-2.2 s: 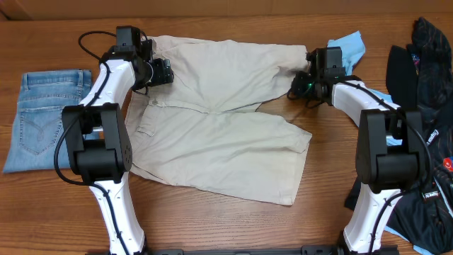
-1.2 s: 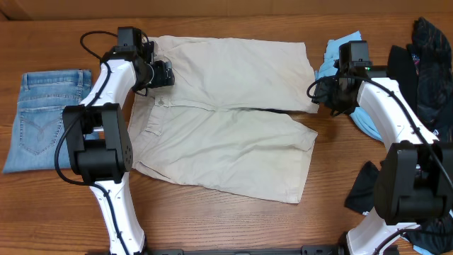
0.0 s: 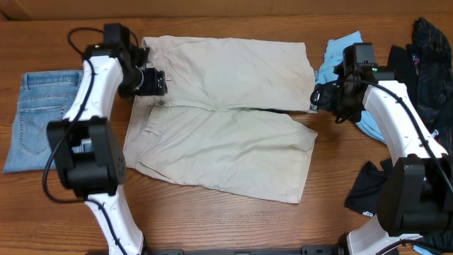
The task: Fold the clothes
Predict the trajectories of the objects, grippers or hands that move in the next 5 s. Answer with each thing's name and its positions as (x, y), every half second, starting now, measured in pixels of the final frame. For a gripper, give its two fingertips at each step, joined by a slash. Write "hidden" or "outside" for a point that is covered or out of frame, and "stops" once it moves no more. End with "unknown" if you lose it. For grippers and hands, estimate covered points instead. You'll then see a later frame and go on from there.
robot's left gripper: (143, 92)/(167, 89) (163, 102)/(179, 100) (169, 100)/(173, 99) (167, 91)/(167, 91) (148, 98)/(149, 98) (139, 97)/(141, 97) (140, 99)/(152, 97) (154, 103)/(155, 103) (142, 105)/(142, 105) (127, 108)/(133, 106) (118, 108)/(128, 106)
robot's right gripper: (311, 106)/(338, 113) (306, 109)/(332, 116) (305, 111)/(330, 118) (293, 130)/(317, 135) (293, 130)/(315, 135) (295, 129)/(317, 133) (295, 129)/(317, 133) (295, 129)/(317, 133) (295, 129)/(317, 133) (295, 129)/(317, 133) (298, 123)/(325, 127)

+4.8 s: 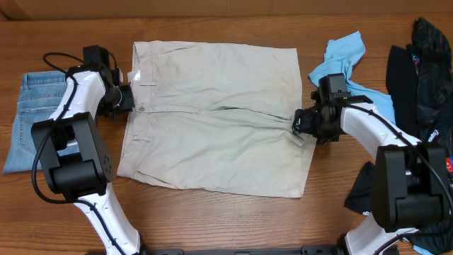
robot's left gripper: (121, 112)/(130, 109) (111, 111)/(129, 105) (121, 139)/(138, 133) (128, 164)/(148, 154) (125, 175)/(146, 159) (124, 182)/(141, 163) (132, 173)/(133, 171) (132, 180)/(135, 178) (134, 182)/(134, 182) (125, 180)/(126, 179) (127, 181)/(127, 181)
robot's right gripper: (295, 129)/(319, 133) (301, 119)/(333, 126) (295, 139)/(327, 149) (281, 169)/(314, 178) (281, 186)/(310, 199) (280, 187)/(309, 199) (281, 187)/(309, 199) (282, 188)/(308, 199) (295, 195)/(295, 195) (311, 175)/(311, 175) (336, 149)/(336, 149)

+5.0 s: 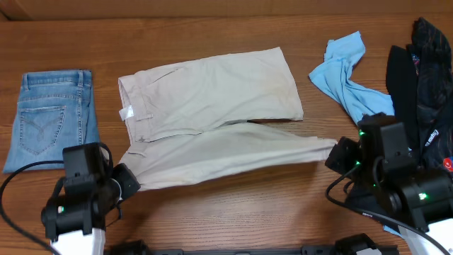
beige shorts: (214, 118) (213, 104) (211, 98) (210, 95) (209, 95) (209, 95) (209, 94) (208, 95) (206, 96) stops
robot's left gripper: (127, 181)/(127, 181) (114, 120)/(114, 119) (116, 83)/(117, 83) (105, 81)/(126, 67) (119, 100)/(144, 85) (129, 67)/(159, 64) (129, 69)/(156, 64) (125, 79)/(153, 72) (134, 92)/(166, 86) (149, 116)/(178, 111) (148, 117)/(178, 113)
robot's right gripper: (336, 149)/(336, 149) (313, 83)/(313, 83) (296, 64)/(296, 64) (285, 47)/(299, 49) (292, 73)/(316, 78) (288, 80)/(310, 84) (288, 85)/(311, 89) (287, 92)/(311, 96) (279, 105)/(302, 109) (279, 107)/(284, 108) (293, 107)/(293, 107)

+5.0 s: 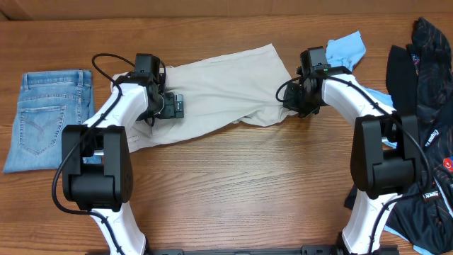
beige shorts: (203, 96) (202, 96) (191, 96) (191, 96) (191, 96) (193, 98) (206, 102) (220, 107) (234, 112) (234, 112) (227, 110)
robot's left gripper: (148, 117)/(178, 113) (148, 117)/(178, 114) (129, 118)/(160, 114) (129, 118)/(160, 114) (129, 118)/(160, 114) (132, 117)/(161, 115) (160, 115)/(190, 122) (122, 109)/(156, 107) (140, 112)/(168, 108) (161, 111)/(169, 110) (143, 111)/(143, 111)
robot's right gripper: (293, 107)/(293, 107) (318, 106)/(320, 106) (322, 101)/(332, 105) (286, 103)/(298, 104) (264, 98)/(278, 97) (276, 110)/(277, 110) (311, 122)/(311, 122) (325, 120)/(325, 120) (325, 120)/(325, 120) (326, 119)/(326, 119) (325, 103)/(334, 105)

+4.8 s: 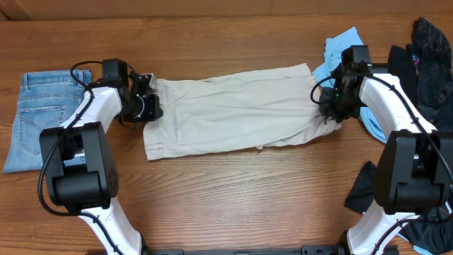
beige shorts: (234, 112) (215, 108) (217, 106) (212, 111) (214, 111) (220, 111) (224, 113) (228, 117) stops
robot's left gripper: (159, 114)/(159, 114) (139, 93)/(139, 93) (156, 88)/(157, 88) (167, 77)/(167, 76) (158, 73)/(159, 73) (185, 80)/(186, 79) (203, 85)/(204, 84) (231, 97)/(232, 97) (247, 101)/(266, 98) (198, 80)/(214, 79) (189, 96)/(205, 95)
robot's right gripper: (323, 112)/(329, 113) (284, 80)/(287, 81) (220, 106)/(222, 105) (188, 126)/(191, 125) (198, 121)/(204, 120) (257, 110)/(264, 111) (264, 130)/(271, 130) (264, 130)/(271, 130) (264, 130)/(271, 130) (284, 120)/(293, 120) (256, 124)/(264, 123)

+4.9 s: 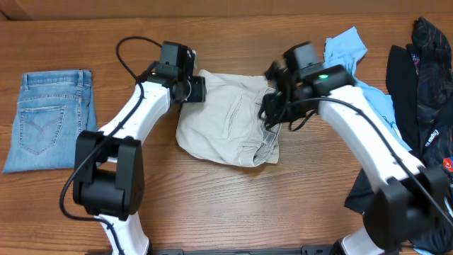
beige shorts: (228, 119) (229, 124) (229, 128) (226, 128) (223, 129) (224, 131) (227, 133) stops
robot's left gripper: (190, 91)/(206, 90) (176, 129)/(187, 129) (178, 150)/(187, 149) (175, 71)/(197, 73) (182, 109)/(198, 110) (184, 150)/(196, 150) (189, 117)/(205, 115) (195, 121)/(212, 119) (180, 127)/(205, 123) (198, 115)/(217, 114) (201, 102)/(220, 100)
robot's right gripper: (260, 117)/(268, 116) (264, 140)/(272, 139) (274, 110)/(284, 108) (276, 101)/(287, 99) (259, 141)/(268, 139) (264, 126)/(273, 124) (271, 122)/(281, 120) stops

